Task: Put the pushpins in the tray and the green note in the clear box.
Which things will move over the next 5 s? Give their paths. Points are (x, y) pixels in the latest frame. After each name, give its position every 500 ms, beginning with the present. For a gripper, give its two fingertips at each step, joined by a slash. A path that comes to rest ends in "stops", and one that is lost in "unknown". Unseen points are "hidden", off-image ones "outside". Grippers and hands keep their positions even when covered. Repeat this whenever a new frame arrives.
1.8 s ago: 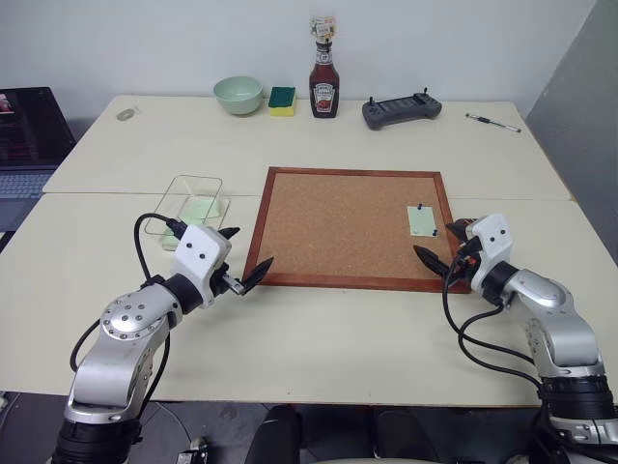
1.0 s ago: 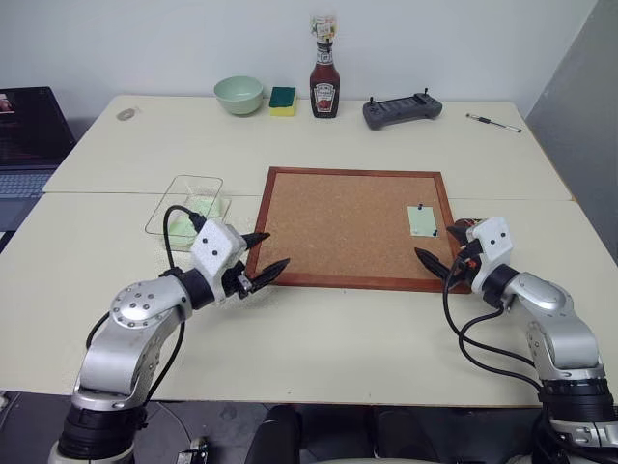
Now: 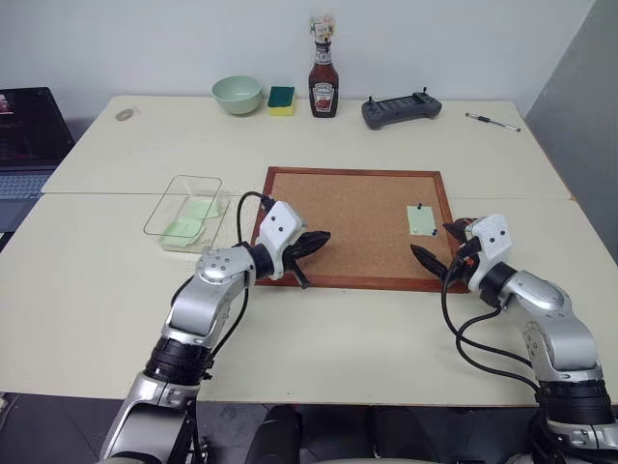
dark pushpin: (420, 206) (420, 206) (418, 206) (416, 207) (415, 207) (416, 203) (421, 199) (453, 217) (475, 231) hidden hidden
left gripper: (329, 233)/(330, 236) (337, 241)/(338, 244) (340, 244)/(341, 247) (340, 246)/(341, 249) (339, 246)/(340, 249) (339, 248)/(340, 251) stops
right gripper: (409, 245)/(442, 224) (405, 226)/(438, 208) (398, 215)/(426, 203) (408, 210)/(418, 205) (412, 208)/(416, 204) (414, 204)/(417, 200) (418, 199)/(421, 195) (450, 216)/(453, 212) (472, 233)/(477, 226) (462, 231)/(475, 219) (441, 231)/(456, 219)

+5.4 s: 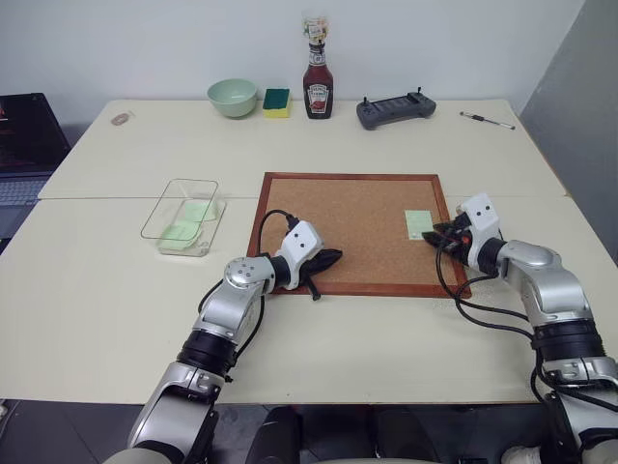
green paper note: (419, 225) (419, 225) (420, 223) (421, 226) (421, 226) (421, 226) (421, 226) (421, 226) (421, 226) (420, 224) (405, 220)
blue pushpin: (433, 236) (430, 232) (434, 222) (456, 222) (477, 231) (477, 232) hidden hidden hidden hidden hidden
right gripper: (422, 235)/(434, 225) (426, 231)/(429, 227) (431, 221)/(433, 217) (453, 221)/(455, 218) (473, 232)/(478, 227) (475, 218)/(490, 209) (437, 228)/(451, 217) (407, 239)/(419, 228) (407, 237)/(416, 229) (408, 230)/(412, 227) (401, 216)/(403, 212)

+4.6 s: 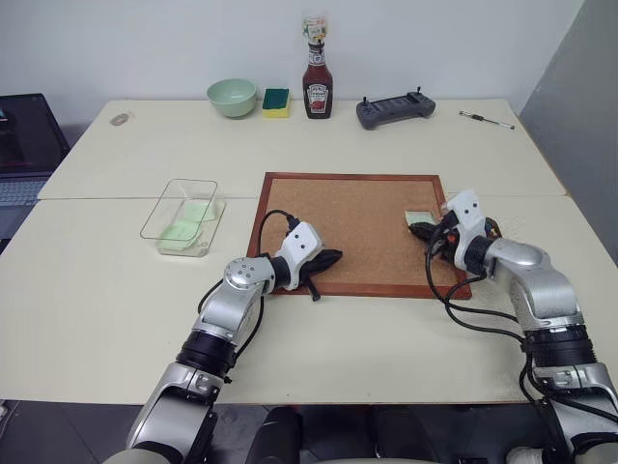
green paper note: (420, 222) (401, 219) (391, 224) (378, 227) (368, 229) (363, 227) (362, 224) (362, 221) (365, 217) (369, 214) (369, 210)
left gripper: (342, 251)/(343, 254) (339, 248)/(341, 254) (334, 222)/(349, 247) (350, 213)/(366, 246) (364, 213)/(377, 241) (371, 224)/(376, 235) (372, 228)/(373, 231) (371, 227)/(373, 230) (366, 224)/(368, 227) (358, 219)/(360, 224) (346, 210)/(351, 218)
right gripper: (408, 227)/(411, 224) (399, 213)/(401, 209) (388, 217)/(390, 213) (376, 219)/(378, 215) (367, 221)/(368, 217) (362, 221)/(363, 217) (362, 217)/(363, 213) (363, 210)/(364, 207) (366, 204)/(367, 201) (370, 198)/(371, 195) (370, 196)/(372, 192)

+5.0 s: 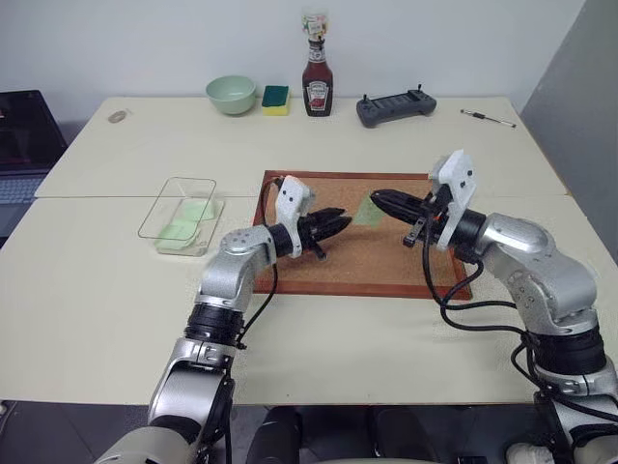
green paper note: (369, 210) (375, 206) (377, 204) (373, 206) (371, 211) (369, 218) (361, 220) (359, 223) (361, 223) (360, 216) (360, 213)
left gripper: (346, 210)/(351, 218) (354, 209)/(358, 214) (358, 202)/(362, 205) (359, 204)/(364, 208) (347, 207)/(361, 214) (338, 193)/(362, 220) (358, 191)/(378, 226) (366, 207)/(379, 230) (370, 225)/(372, 228) (366, 220)/(368, 223) (365, 218)/(367, 221)
right gripper: (370, 196)/(372, 192) (370, 197)/(372, 193) (369, 199)/(371, 195) (365, 200)/(368, 195) (361, 201)/(364, 197) (354, 204)/(356, 200) (349, 204)/(351, 200) (349, 203)/(351, 199) (350, 202)/(351, 198) (355, 192)/(357, 189) (358, 179)/(360, 176)

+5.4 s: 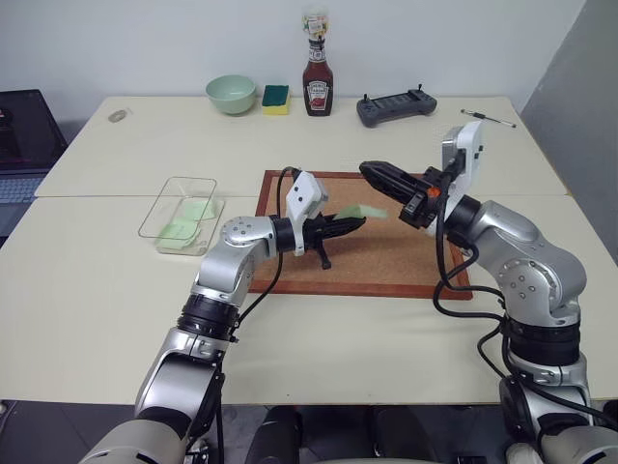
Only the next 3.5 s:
green paper note: (360, 213) (351, 214) (352, 223) (352, 224) (323, 197) (272, 167) (174, 176) (174, 212)
left gripper: (364, 218)/(366, 220) (355, 220)/(356, 223) (354, 226)/(356, 229) (354, 227)/(356, 230) (323, 202)/(325, 205) (272, 174)/(273, 177) (177, 189)/(180, 192) (155, 191)/(176, 198)
right gripper: (359, 167)/(362, 163) (413, 193)/(415, 189) (464, 227)/(466, 223) (465, 237)/(482, 225) (415, 231)/(435, 205) (347, 228)/(365, 187) (301, 239)/(313, 194) (302, 243)/(313, 196)

